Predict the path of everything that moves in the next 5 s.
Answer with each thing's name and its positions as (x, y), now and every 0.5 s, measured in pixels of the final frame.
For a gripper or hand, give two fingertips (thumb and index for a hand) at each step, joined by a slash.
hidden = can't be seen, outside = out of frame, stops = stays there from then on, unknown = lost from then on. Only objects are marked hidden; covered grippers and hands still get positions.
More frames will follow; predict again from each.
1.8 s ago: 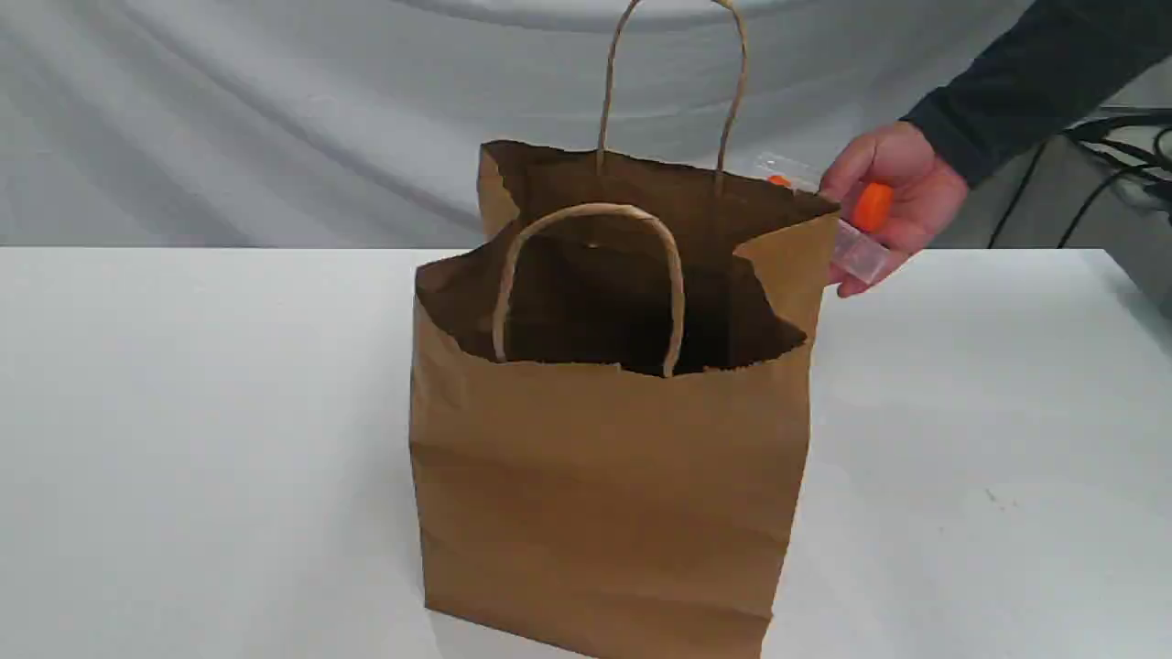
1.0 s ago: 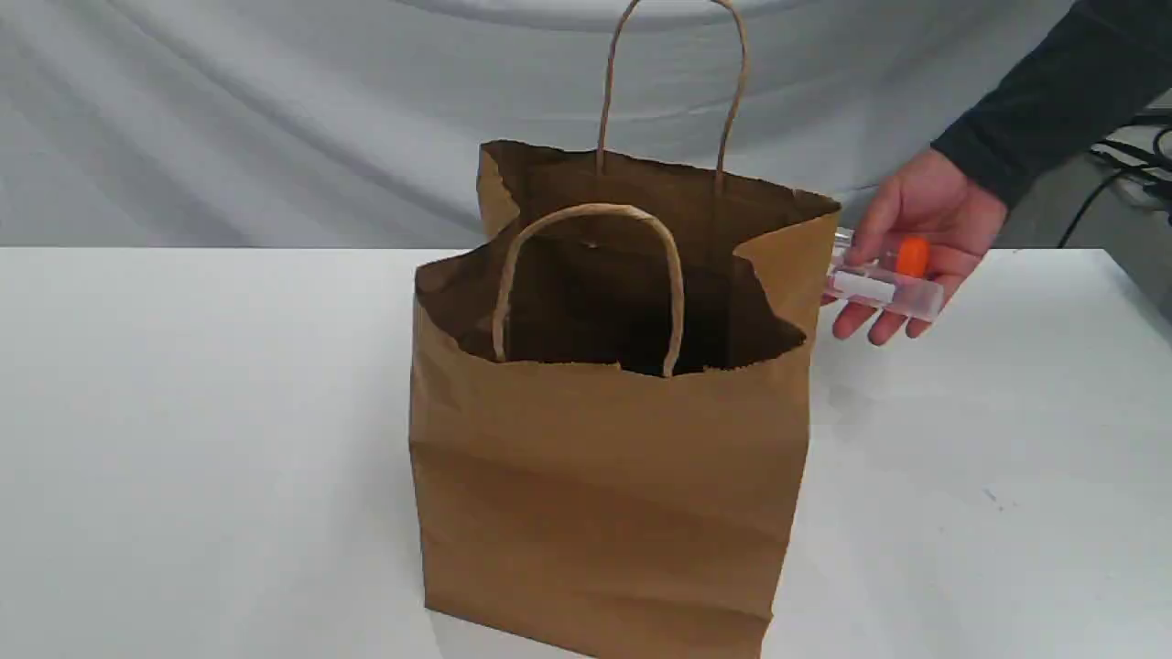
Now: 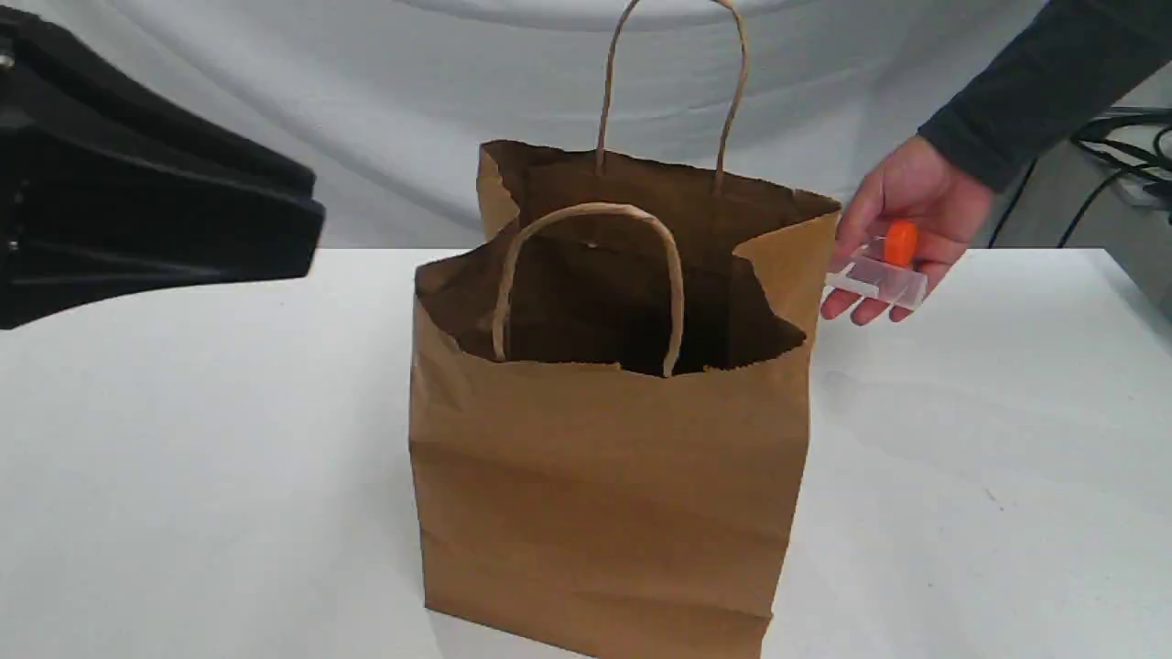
clear tube with orange cap: (861, 276) (854, 276) (848, 276) (844, 282) (853, 295) (855, 297) (833, 281) (820, 277) (818, 278) (816, 273) (813, 261)
clear tube with orange cap: (861, 238) (854, 239) (848, 240) (842, 243) (853, 253) (857, 254) (833, 240) (820, 233) (818, 232) (816, 228) (812, 218)
left gripper: (311, 181)/(319, 234) (438, 189)/(469, 271) (564, 196)/(619, 308) (586, 243)/(590, 262) (580, 245)/(584, 264) (580, 245)/(584, 264) (580, 252)/(585, 271) stops
right gripper: outside outside outside outside outside outside (921, 31)/(934, 57) (830, 108)/(845, 133) (742, 155)/(758, 178) (714, 203)/(730, 226) (721, 212)/(740, 236)
human hand: (835, 265)/(806, 302) (831, 261)/(805, 300) (828, 256)/(804, 298) (822, 253)/(802, 304) (830, 275)/(802, 315) (831, 276)/(802, 317) (813, 253)/(792, 302) (801, 241)/(784, 297) (797, 238)/(782, 297) (798, 232)/(782, 291) (798, 223)/(782, 280)

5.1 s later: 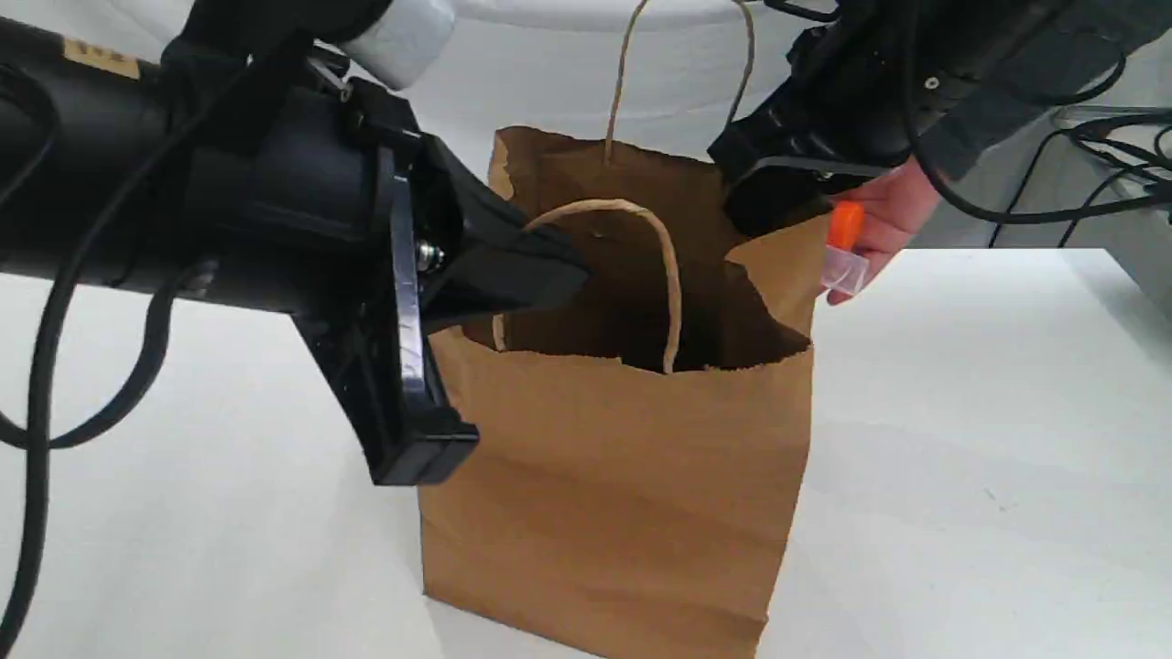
brown paper bag: (619, 397) (484, 390) (464, 398) (502, 402) (539, 356) (577, 361) (584, 377) stops
clear tube with orange cap: (813, 258) (706, 95) hidden hidden hidden hidden hidden hidden hidden hidden hidden
clear tube with orange cap: (811, 216) (735, 66) hidden hidden hidden hidden hidden hidden hidden hidden hidden
left gripper: (579, 253)/(584, 275) (621, 53)/(610, 79) (605, 4)/(593, 31) (582, 8)/(573, 35) (547, 30)/(540, 56) (528, 100)/(522, 127) (489, 147)/(485, 173) (502, 163)/(498, 190) (525, 169)/(520, 198) (353, 168)/(351, 204) (167, 203)/(170, 245)
right gripper: (723, 210)/(744, 234) (684, 232)/(709, 250) (668, 242)/(692, 259) (663, 223)/(686, 242) (673, 141)/(689, 163) (694, 152)/(708, 174) (699, 176)/(714, 196) (704, 183)/(719, 204) (705, 185)/(720, 206) (701, 186)/(718, 209) (698, 176)/(736, 194)
human hand: (798, 221)/(782, 278) (694, 70)/(675, 115) (669, 20)/(674, 41) (921, 121)/(934, 141) outside outside outside outside outside outside outside

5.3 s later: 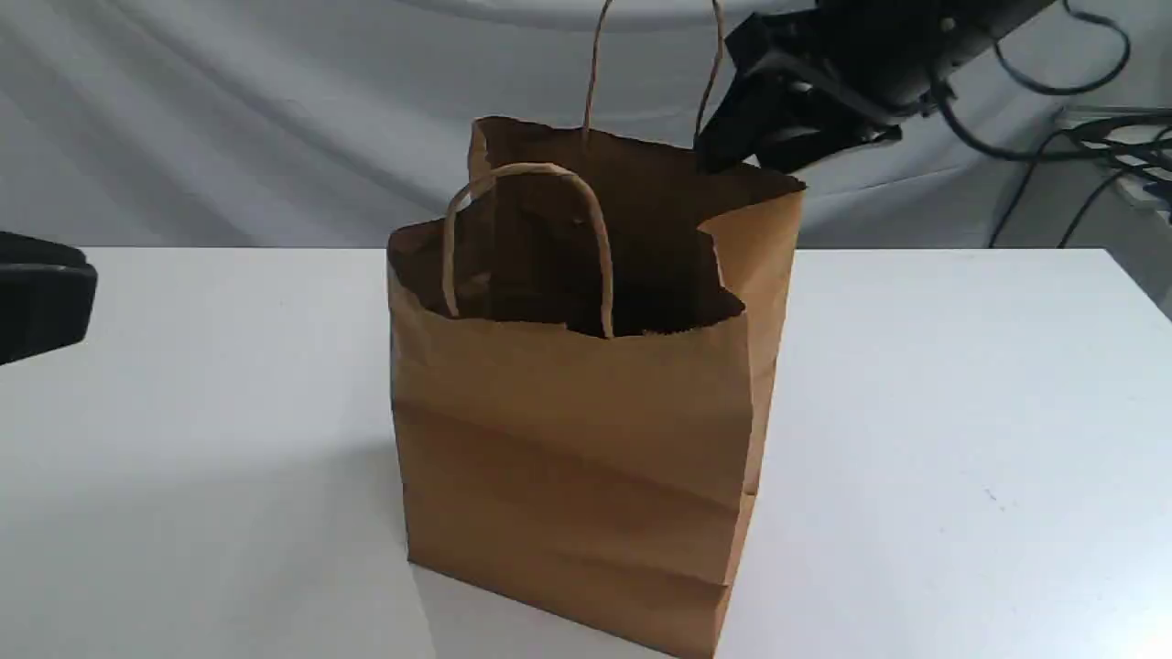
right gripper: (698, 159)/(765, 168) (833, 204)/(892, 266) (969, 248)/(1019, 364) (1104, 293)/(1146, 461) outside outside outside outside outside outside outside

